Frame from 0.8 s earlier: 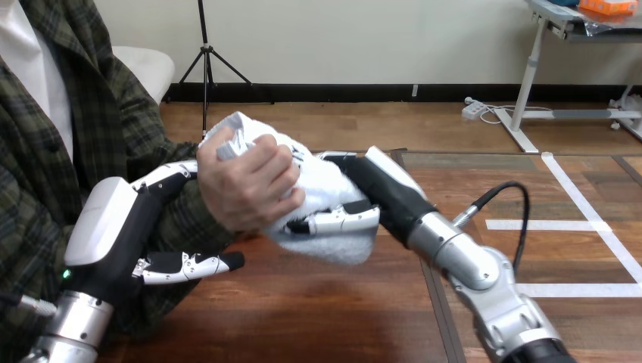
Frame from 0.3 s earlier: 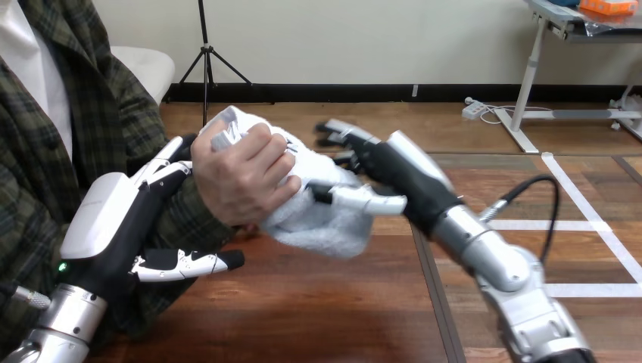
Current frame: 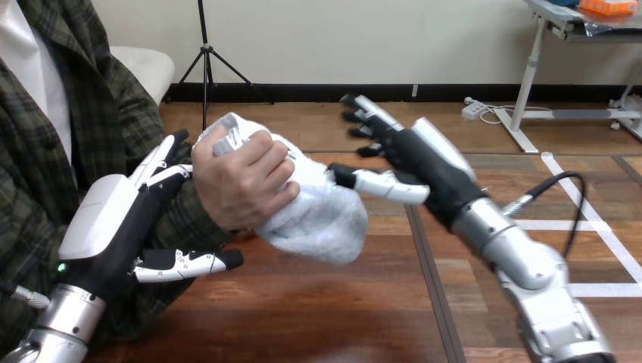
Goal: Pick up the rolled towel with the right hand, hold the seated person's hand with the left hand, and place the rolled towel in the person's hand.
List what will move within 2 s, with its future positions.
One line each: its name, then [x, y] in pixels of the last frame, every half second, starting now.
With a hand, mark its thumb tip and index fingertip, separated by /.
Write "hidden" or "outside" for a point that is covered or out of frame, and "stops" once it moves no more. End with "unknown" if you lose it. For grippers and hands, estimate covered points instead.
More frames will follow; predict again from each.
rolled white towel: [286, 191] [283, 194] [282, 195] [277, 203] [274, 203]
left robot hand: [242, 258]/[211, 175] [243, 260]/[213, 180] [241, 264]/[218, 185] [242, 265]/[191, 151] [239, 283]/[196, 164]
right robot hand: [329, 170]/[341, 99] [357, 165]/[377, 87] [371, 185]/[392, 107] [384, 203]/[405, 125] [400, 219]/[417, 142]
person's right hand: [225, 129]/[259, 134] [227, 136]/[262, 144] [233, 148]/[267, 161] [250, 188]/[282, 207] [261, 213]/[284, 233]

